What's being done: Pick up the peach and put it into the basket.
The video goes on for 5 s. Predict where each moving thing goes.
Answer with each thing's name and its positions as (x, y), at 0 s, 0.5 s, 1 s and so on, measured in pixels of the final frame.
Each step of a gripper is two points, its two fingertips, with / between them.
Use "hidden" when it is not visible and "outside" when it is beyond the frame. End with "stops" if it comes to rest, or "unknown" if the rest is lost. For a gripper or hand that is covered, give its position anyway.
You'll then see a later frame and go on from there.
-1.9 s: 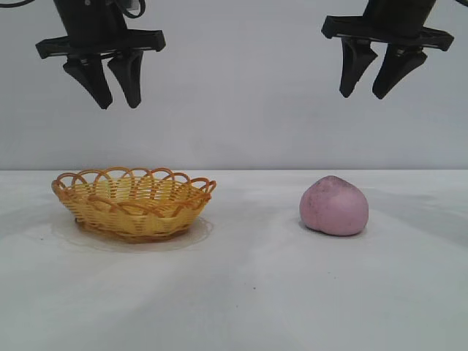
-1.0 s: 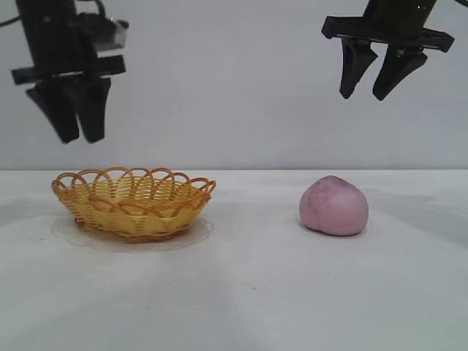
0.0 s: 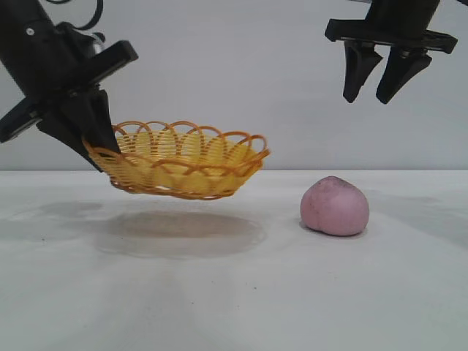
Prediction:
yellow woven basket: (178, 161) (195, 193) (192, 226) stops
pink peach: (333, 207) (333, 207) (333, 207) (333, 207) (333, 207) (333, 207) (333, 207) (333, 207) (333, 207) (333, 206) (325, 173)
left gripper: (102, 171)/(117, 159) (109, 215)/(125, 198) (97, 247)/(123, 226) (81, 249)/(128, 215) (11, 172)/(48, 155) outside outside outside outside outside outside
right gripper: (349, 102)/(383, 103) (347, 102)/(382, 104) (347, 102)/(381, 104) (347, 102)/(380, 104) (347, 102)/(380, 104) (344, 101)/(378, 104) (343, 106)/(377, 110) (340, 123)/(376, 129) (338, 141)/(375, 148) (325, 162)/(362, 170) (320, 159)/(339, 151)

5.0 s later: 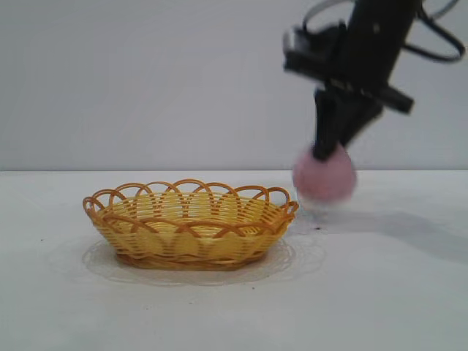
pink peach: (325, 173) (199, 183) (194, 215) stops
right gripper: (320, 159)/(339, 151) (200, 165)/(219, 158) (178, 190)/(218, 194) (278, 85)/(321, 93) (406, 120)/(439, 123) (464, 74)/(467, 76) outside outside outside outside outside

